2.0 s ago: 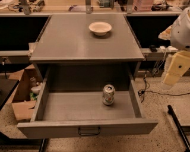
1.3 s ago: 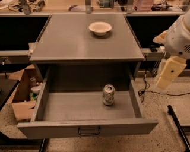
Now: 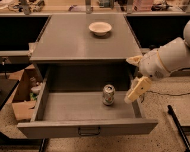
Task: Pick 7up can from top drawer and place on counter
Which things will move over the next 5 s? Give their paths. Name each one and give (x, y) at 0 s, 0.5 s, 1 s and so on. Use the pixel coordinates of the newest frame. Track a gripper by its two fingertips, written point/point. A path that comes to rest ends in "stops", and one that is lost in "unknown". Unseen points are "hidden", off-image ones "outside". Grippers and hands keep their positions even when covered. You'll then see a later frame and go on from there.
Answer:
silver 7up can: (109, 95) (109, 95) (109, 95) (109, 95) (109, 95) (109, 95) (109, 93) (110, 89) (110, 88) (110, 80) (110, 71)
robot gripper with yellow fingers: (127, 101)/(127, 60) (121, 108)/(123, 71) (117, 110)/(120, 76) (112, 109)/(119, 79) (109, 107)/(117, 80) (105, 102)/(112, 81) (104, 96)/(109, 83) (105, 93)/(110, 80) (105, 92)/(110, 79) (105, 83)/(110, 69) (105, 74)/(110, 59)

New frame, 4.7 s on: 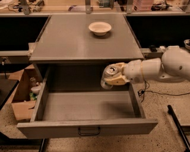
silver 7up can: (109, 77) (110, 68) (111, 56) (112, 44) (113, 31) (114, 32) (114, 33) (114, 34) (114, 35) (114, 36) (113, 37)
robot gripper with yellow fingers: (105, 80)/(109, 66) (105, 71)/(110, 56) (106, 58)/(112, 44) (108, 44)/(113, 32) (109, 29)/(115, 20) (109, 30)/(116, 22) (109, 31)/(116, 23) (109, 32)/(116, 24) (109, 33)/(116, 25) (107, 34)/(115, 25) (106, 36)/(115, 26)

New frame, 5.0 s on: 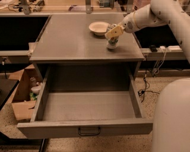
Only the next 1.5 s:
robot gripper with yellow fingers: (106, 36)/(115, 26) (106, 31)/(116, 20) (107, 27)/(118, 14) (107, 24)/(119, 11)

